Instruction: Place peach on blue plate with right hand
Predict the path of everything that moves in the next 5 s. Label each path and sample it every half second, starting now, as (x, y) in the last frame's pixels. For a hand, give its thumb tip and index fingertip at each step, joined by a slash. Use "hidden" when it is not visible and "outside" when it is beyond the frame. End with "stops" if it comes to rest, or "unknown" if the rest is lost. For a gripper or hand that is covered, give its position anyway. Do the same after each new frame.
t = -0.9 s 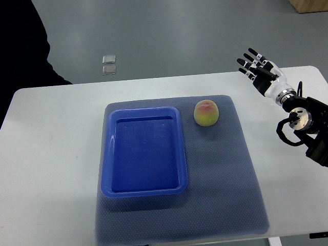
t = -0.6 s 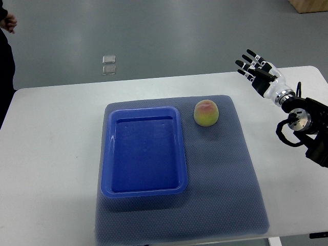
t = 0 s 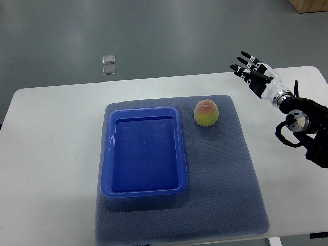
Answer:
yellow-red peach: (206, 113) (206, 113) (206, 113) (206, 113) (206, 113) (204, 115) (187, 96) (147, 122) (140, 141) (142, 149) (142, 149)
white and black robot hand: (231, 66)/(242, 53) (217, 78)/(225, 56) (202, 109)/(187, 79) (207, 119)/(185, 93) (212, 126)/(187, 104) (210, 127)/(190, 109) (193, 109)/(172, 91) (156, 135)/(131, 119) (152, 151)/(122, 136) (154, 156)/(119, 138) (176, 107)/(163, 83)

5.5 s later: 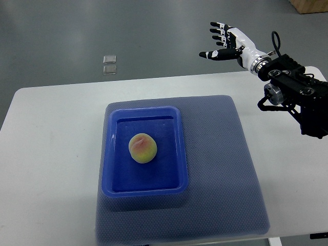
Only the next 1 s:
white and black robot hand: (200, 54)/(211, 24) (216, 51)/(230, 34) (229, 49)/(245, 43)

